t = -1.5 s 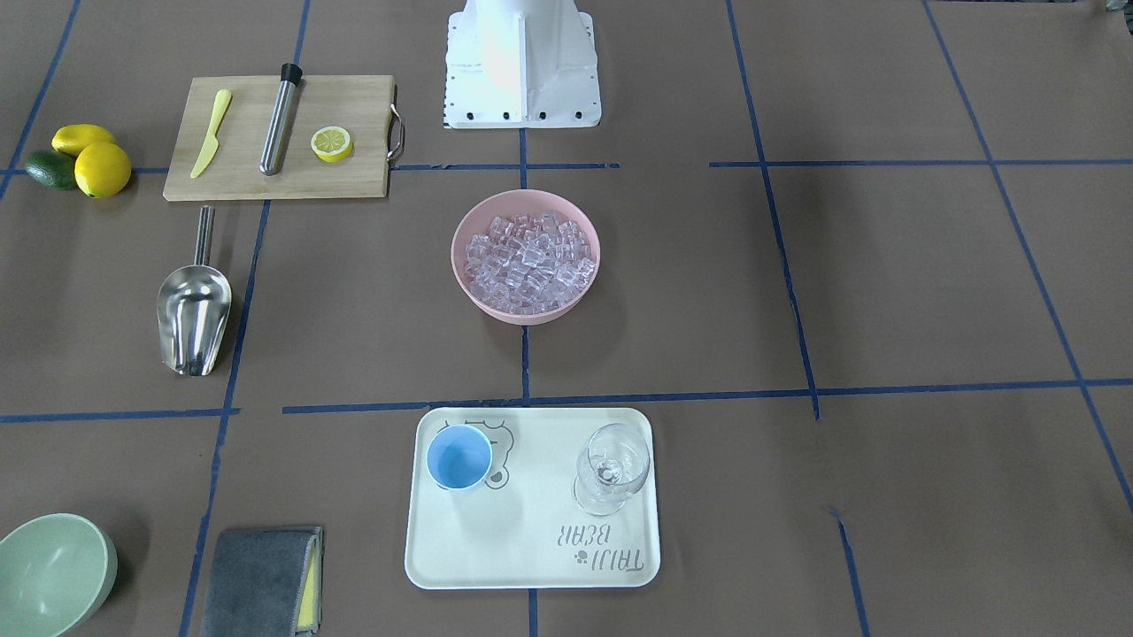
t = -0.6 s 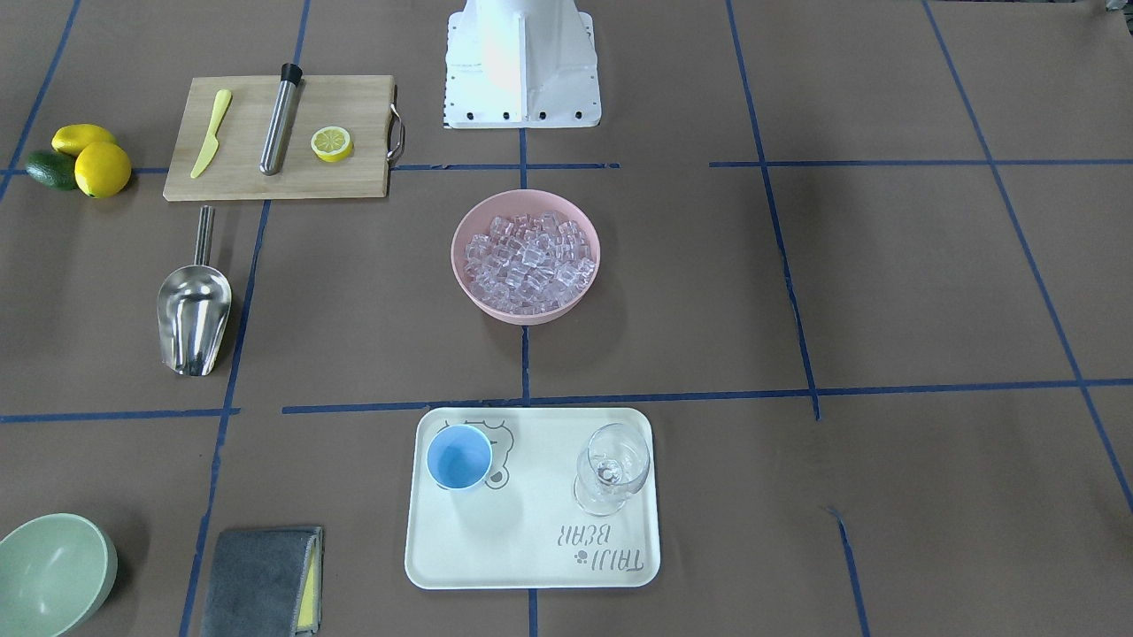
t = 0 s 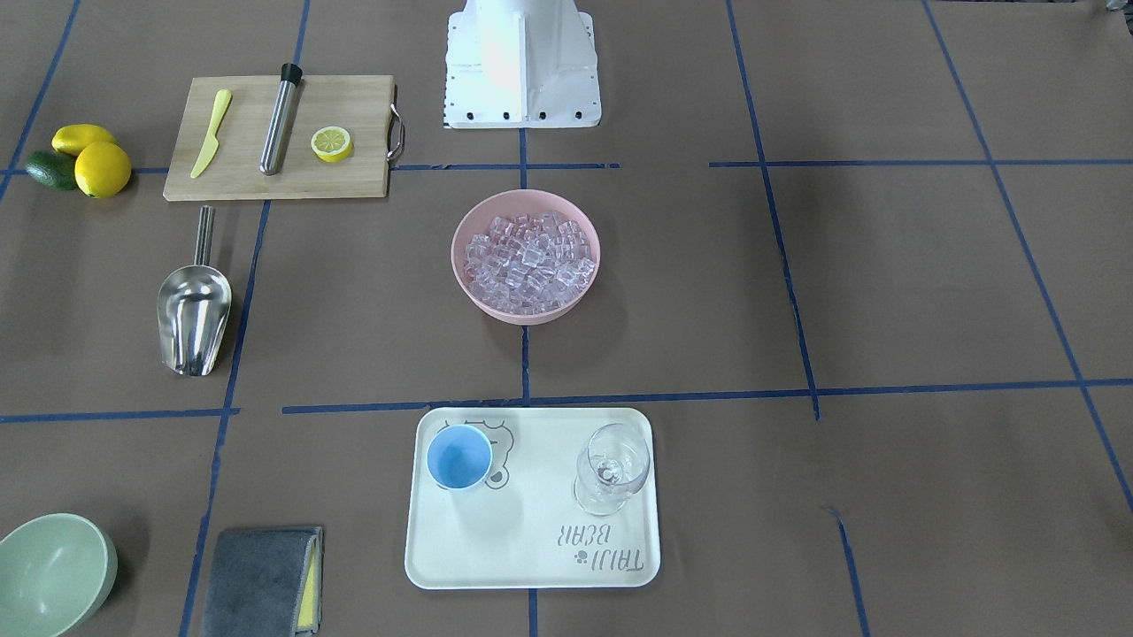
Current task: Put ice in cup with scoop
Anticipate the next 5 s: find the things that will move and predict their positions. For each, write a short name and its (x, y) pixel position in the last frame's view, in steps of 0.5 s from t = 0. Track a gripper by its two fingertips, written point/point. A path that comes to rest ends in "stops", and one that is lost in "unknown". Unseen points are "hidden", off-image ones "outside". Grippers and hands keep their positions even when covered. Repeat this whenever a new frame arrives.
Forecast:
robot's left gripper: outside outside outside outside (1035, 309)/(971, 256) (828, 308)/(794, 249) (691, 278)/(678, 221) (635, 281)/(629, 228) (608, 294)/(601, 244) (599, 298)/(590, 247) (596, 297)/(587, 246)

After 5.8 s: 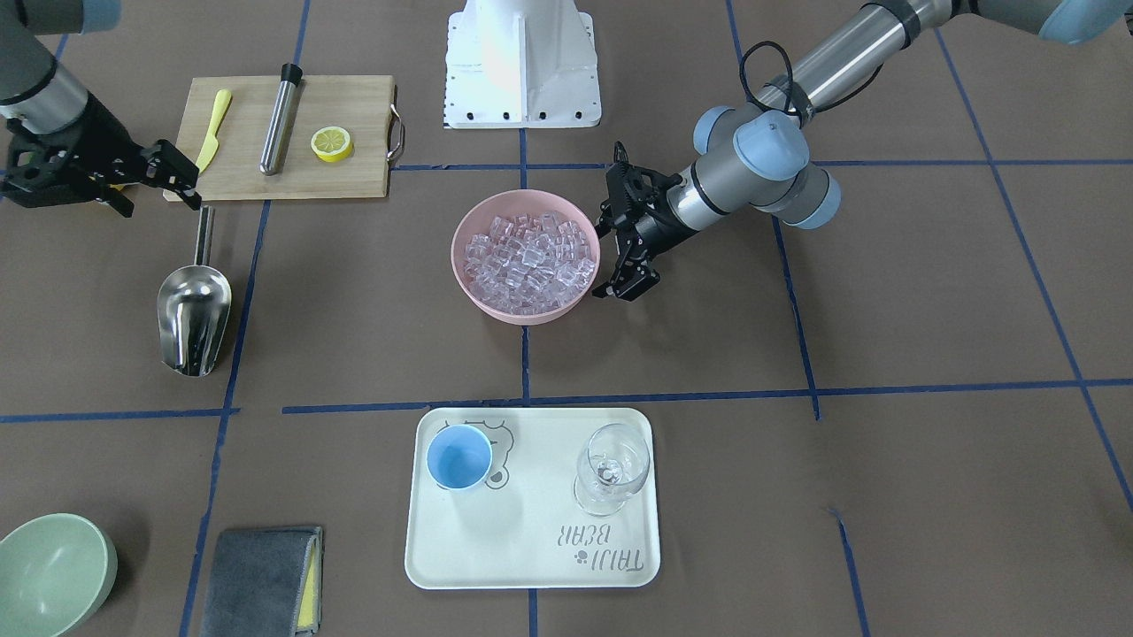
metal scoop: (195, 304) (195, 304) (195, 304) (199, 298) (204, 290) (277, 267) (355, 242) (390, 219) (426, 197) (446, 191) (459, 194)
robot's right gripper: (193, 205)/(130, 212) (225, 217)/(166, 221) (234, 227)/(181, 230) (218, 230)/(204, 231) (219, 215)/(204, 216) (266, 197)/(249, 200) (310, 170)/(295, 178) (332, 141)/(320, 151) (360, 128)/(349, 138) (390, 107)/(379, 117) (404, 116)/(394, 126)

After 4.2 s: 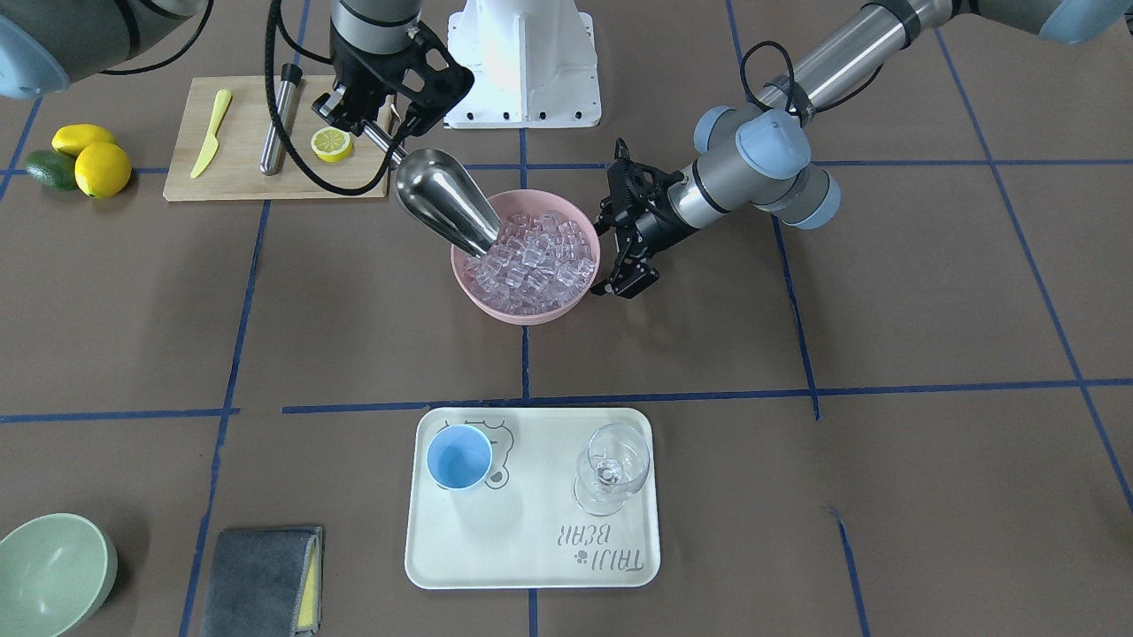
metal scoop: (437, 189) (450, 192) (463, 195) (478, 204) (494, 220) (504, 231) (497, 228) (490, 226) (480, 235) (457, 280) (440, 324)
clear ice cube: (554, 288) (554, 288) (554, 288) (558, 296) (566, 312) (572, 325) stops
clear ice cube: (549, 227) (549, 227) (549, 227) (553, 215) (562, 193) (571, 171) (580, 151) (586, 138) stops
clear ice cube: (501, 228) hidden hidden hidden hidden hidden hidden hidden (483, 136) stops
clear ice cube: (503, 257) (503, 257) (503, 257) (502, 255) (500, 252) (499, 248) (500, 245) (498, 242) (487, 251) (464, 293) (447, 339)
clear ice cube: (531, 258) (531, 258) (531, 258) (534, 262) (538, 268) (540, 271) (535, 265) (529, 263) (516, 278) (483, 335) (458, 387)
robot's right gripper: (367, 120)/(355, 130) (400, 108)/(389, 118) (404, 120)/(393, 129) (408, 130)/(397, 139) (431, 162)/(421, 171) (435, 182)/(426, 191) (421, 178)/(412, 188) (424, 181)/(414, 191) (416, 170)/(404, 180) (404, 176)/(388, 182) (433, 231)/(415, 235)

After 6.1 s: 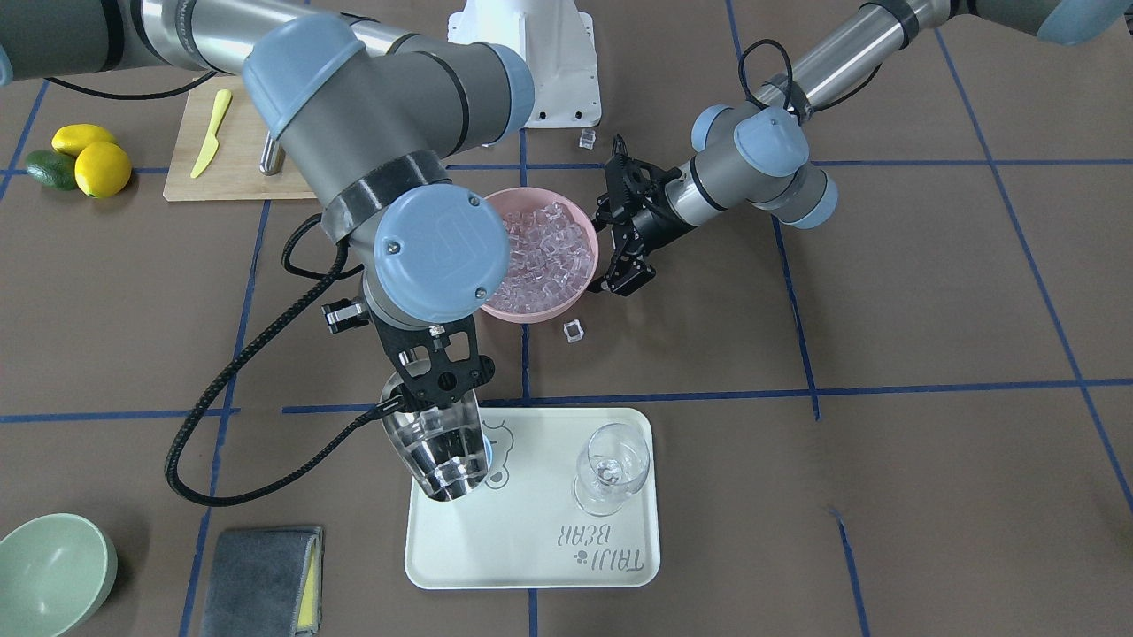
metal scoop: (434, 423) (421, 395) (408, 366) (400, 355) (396, 357) (389, 356) (383, 356) (318, 341) (245, 325) (173, 309) (179, 300)
clear ice cube: (443, 453) (433, 427) (424, 401) (438, 420) (462, 460) stops
clear ice cube: (451, 476) (441, 449) (432, 422) (441, 436) (459, 469) stops
robot's right gripper: (397, 305)/(379, 311) (369, 262)/(351, 268) (362, 253)/(345, 259) (352, 254)/(335, 261) (342, 260)/(325, 268) (343, 260)/(326, 268) (334, 248)/(317, 256) (253, 217)/(234, 223) (200, 196)/(181, 198) (187, 220)/(170, 220) (197, 210)/(181, 211)

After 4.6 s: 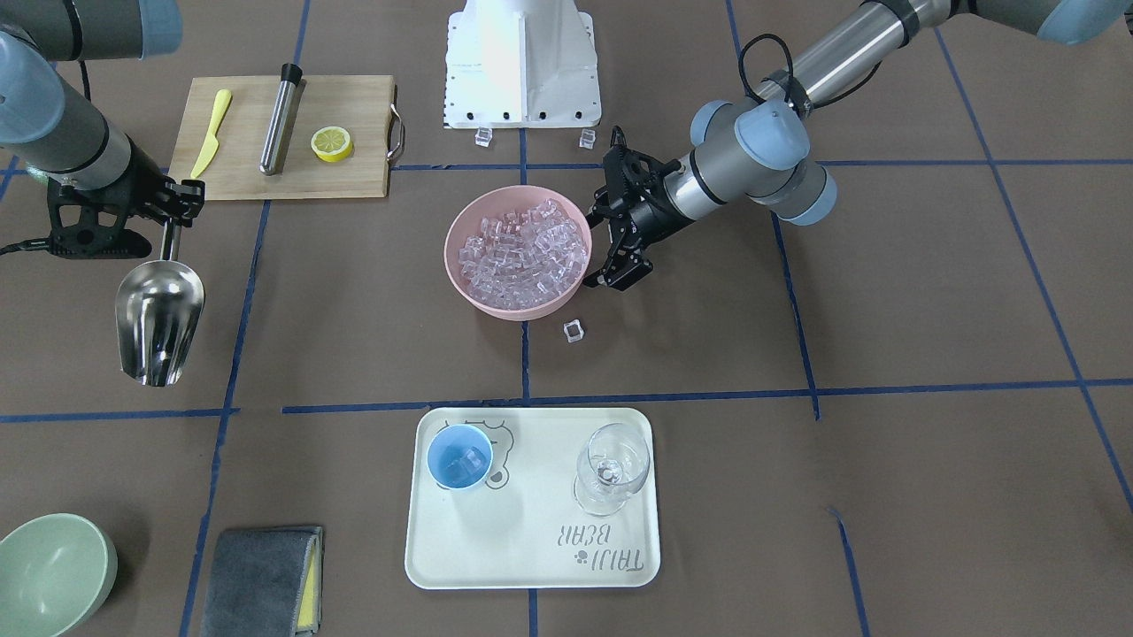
metal scoop: (161, 306) (183, 299) (204, 292) (225, 285) stops
robot's left gripper: (585, 286)/(578, 234) (586, 285)/(579, 234) (588, 285)/(581, 234) (589, 286)/(582, 235) (589, 285)/(582, 234) (606, 297)/(596, 245) (725, 359)/(698, 307) (900, 418)/(846, 367) (1100, 418)/(1021, 376) outside outside
robot's right gripper: (188, 220)/(171, 220) (203, 207)/(188, 208) (235, 206)/(220, 206) (247, 211)/(233, 211) (269, 213)/(221, 214) (227, 261)/(156, 264) (107, 297)/(24, 308) outside outside outside outside

